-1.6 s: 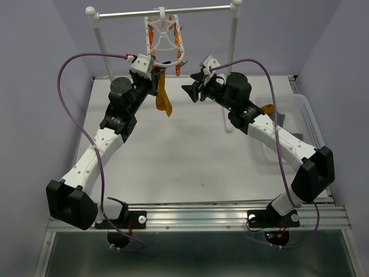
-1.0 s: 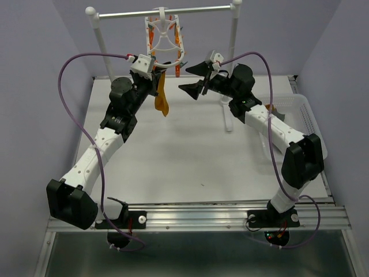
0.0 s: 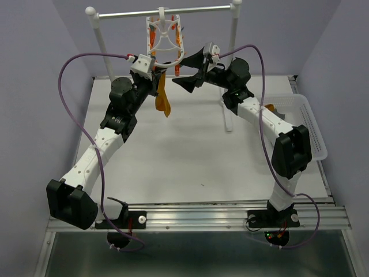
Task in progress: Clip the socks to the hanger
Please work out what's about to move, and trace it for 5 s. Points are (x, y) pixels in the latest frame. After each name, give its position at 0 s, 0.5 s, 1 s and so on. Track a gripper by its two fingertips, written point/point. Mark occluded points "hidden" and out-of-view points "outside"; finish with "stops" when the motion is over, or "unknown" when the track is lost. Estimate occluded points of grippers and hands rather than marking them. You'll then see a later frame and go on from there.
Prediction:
mustard sock with striped cuff: (163, 92) (162, 91) (161, 91) (162, 91) (163, 95) (165, 104) (167, 109) (170, 110) (173, 110) stops
white drying rack: (167, 66) (167, 66) (167, 66) (167, 66) (167, 66) (167, 66) (168, 67) (169, 68) (170, 70) stops
robot's left gripper: (161, 72)/(161, 72) (161, 72)/(161, 72) (161, 71)/(161, 71) (161, 71)/(161, 71) (161, 71)/(161, 71) (166, 87)/(166, 87) (170, 90)/(170, 90) (173, 92)/(173, 92) (176, 91)/(176, 91) stops
robot's right gripper: (172, 78)/(177, 61) (173, 77)/(177, 62) (174, 73)/(177, 63) (174, 68)/(175, 65) (174, 64)/(175, 61) (174, 66)/(175, 64) (173, 72)/(174, 70) (174, 74)/(174, 71) stops

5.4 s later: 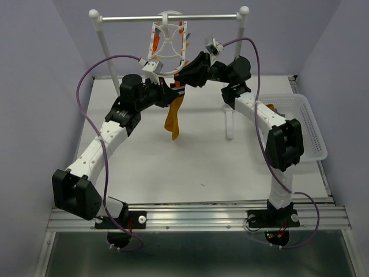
mustard sock with striped cuff: (174, 111) (175, 111) (174, 109) (176, 110) (177, 106) (178, 103) (178, 103) (176, 104) (175, 103) (176, 107) (177, 106)
robot's left gripper: (179, 94)/(179, 94) (179, 93)/(179, 93) (179, 91)/(179, 91) (178, 89)/(178, 89) (178, 90)/(178, 90) (169, 91)/(182, 94) (159, 91)/(177, 93) (149, 83)/(169, 85) (126, 79)/(147, 75) (119, 84)/(140, 77) (135, 82)/(156, 83)
robot's right gripper: (174, 77)/(174, 74) (174, 78)/(173, 75) (174, 78)/(174, 74) (174, 79)/(174, 74) (174, 82)/(174, 69) (177, 84)/(178, 70) (184, 85)/(187, 70) (192, 88)/(203, 77) (200, 90)/(215, 81) (208, 95)/(224, 88) (213, 94)/(230, 90)

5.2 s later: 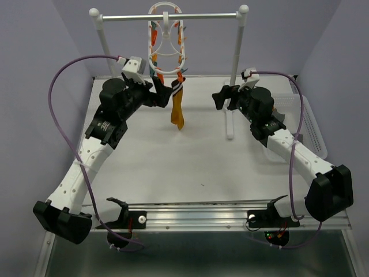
mustard sock with striped cuff: (178, 105) (176, 104) (176, 105) (154, 100) (153, 97) (151, 106) (154, 102) (152, 102) (148, 101) (144, 93) (155, 89)
white oval clip hanger: (167, 40) (167, 40) (165, 40) (172, 39) (173, 38) (168, 39) (170, 39) (171, 39) (172, 39) (175, 39) (175, 39)
robot's left gripper: (152, 84)/(172, 89) (200, 80)/(220, 88) (184, 74)/(207, 76) (144, 73)/(167, 67) (123, 66)/(146, 58) (123, 67)/(145, 60) (112, 72)/(135, 63) (149, 75)/(171, 76) (143, 72)/(165, 69) (122, 61)/(143, 55) (120, 57)/(142, 50)
robot's right gripper: (214, 93)/(232, 89) (227, 90)/(247, 91) (229, 88)/(249, 90) (226, 89)/(246, 90) (225, 90)/(245, 89) (221, 91)/(241, 89) (220, 92)/(239, 89) (220, 90)/(240, 87) stops

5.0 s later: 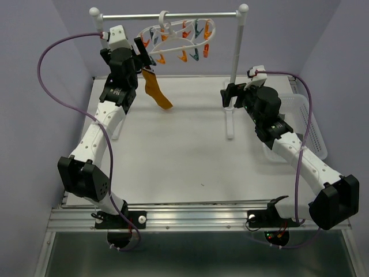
mustard sock with striped cuff: (155, 89) (149, 93) (150, 93) (141, 98) (149, 94) (141, 97) (148, 95) stops
robot's left gripper: (120, 57)/(142, 50) (121, 57)/(142, 51) (102, 58)/(125, 49) (122, 67)/(144, 62) (122, 76)/(143, 72) (126, 70)/(146, 64) (139, 65)/(157, 58) (142, 67)/(160, 60) (141, 70)/(160, 64) (138, 75)/(157, 69) (138, 77)/(157, 70)
robot's right gripper: (222, 89)/(242, 85) (224, 87)/(244, 84) (229, 61)/(249, 60) (235, 58)/(256, 60) (273, 83)/(290, 93) (268, 108)/(285, 117) (268, 119)/(284, 129) (267, 125)/(281, 134) (270, 125)/(281, 131) (269, 109)/(279, 115) (266, 111)/(268, 112)

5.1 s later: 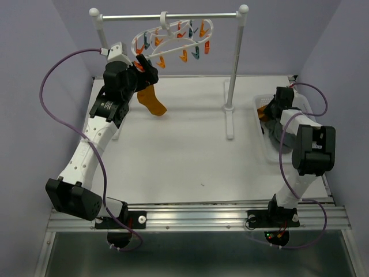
mustard sock with striped cuff: (265, 113) (269, 106) (272, 114) (274, 121) (274, 121) (274, 121) (273, 118) (275, 86) (217, 94) (214, 93) (211, 93)
robot's left gripper: (138, 77)/(157, 70) (142, 78)/(161, 73) (145, 81)/(164, 77) (149, 82)/(167, 78) (148, 83)/(166, 80) (146, 89)/(164, 85) (144, 89)/(162, 84) (163, 87)/(180, 87) (191, 87)/(205, 94) (208, 92)/(217, 97) (209, 90)/(219, 94)
robot's right gripper: (267, 113)/(267, 113) (276, 97)/(276, 97) (286, 108)/(286, 108) (282, 109)/(292, 116) (277, 102)/(289, 91) (272, 131)/(279, 121) (277, 121)/(277, 121) (275, 77)/(275, 77) (228, 84)/(228, 84) (220, 81)/(220, 81) (216, 81)/(216, 81)

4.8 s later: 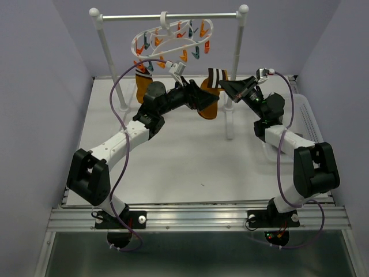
mustard sock with striped cuff: (212, 93) (208, 92) (209, 91) (201, 97) (171, 114) (153, 123) (154, 116) (156, 104) (154, 104) (151, 104) (148, 103)
robot's left gripper: (209, 92)/(219, 97) (211, 87)/(220, 90) (208, 85)/(210, 85) (202, 85)/(202, 85) (165, 96)/(165, 96) (146, 102)/(146, 102) (151, 94)/(151, 94) (154, 88)/(154, 88) (147, 86)/(147, 86) (146, 84)/(146, 84) (144, 84)/(144, 84)
robot's right gripper: (219, 81)/(219, 81) (213, 83)/(213, 83) (212, 83)/(212, 83) (211, 83)/(210, 86) (207, 80)/(220, 75) (202, 93)/(214, 78) (183, 98)/(193, 82) (176, 85)/(188, 70) (165, 83)/(177, 67) (156, 73)/(169, 58) (152, 66)/(164, 53)

